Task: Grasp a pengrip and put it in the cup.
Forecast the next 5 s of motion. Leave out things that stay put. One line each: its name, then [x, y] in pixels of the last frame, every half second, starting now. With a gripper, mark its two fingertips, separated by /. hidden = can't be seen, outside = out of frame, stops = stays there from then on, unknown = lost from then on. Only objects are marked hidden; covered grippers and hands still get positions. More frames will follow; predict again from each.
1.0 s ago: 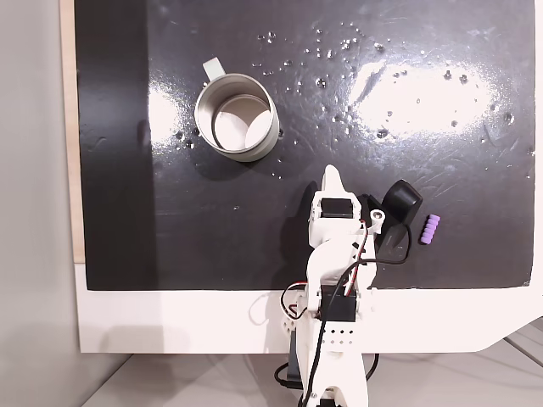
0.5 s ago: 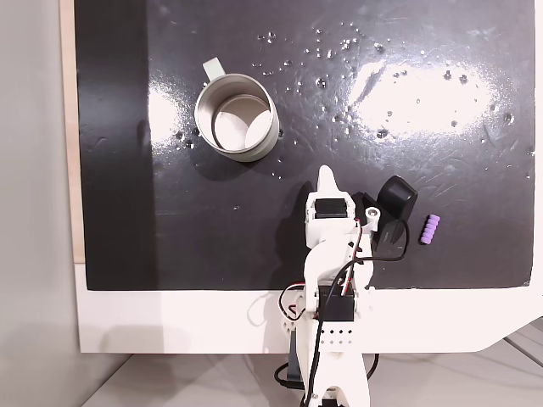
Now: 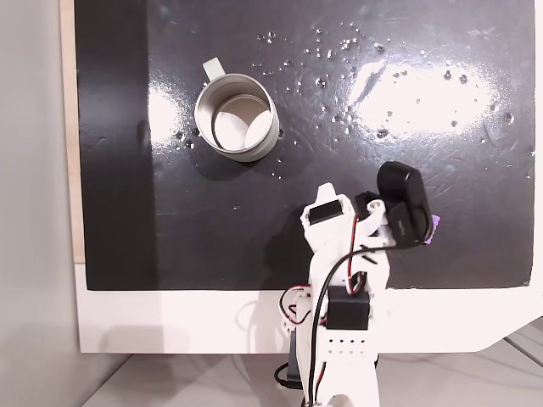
gripper: [336, 194]/[336, 194] [388, 191]/[388, 191] [410, 211]/[410, 211] [428, 222]/[422, 216] [438, 231]/[416, 212] [435, 233]/[422, 224] [438, 233]/[437, 233] [441, 205]/[441, 205] [428, 152]/[428, 152] [313, 118]/[313, 118] [256, 119]/[256, 118]

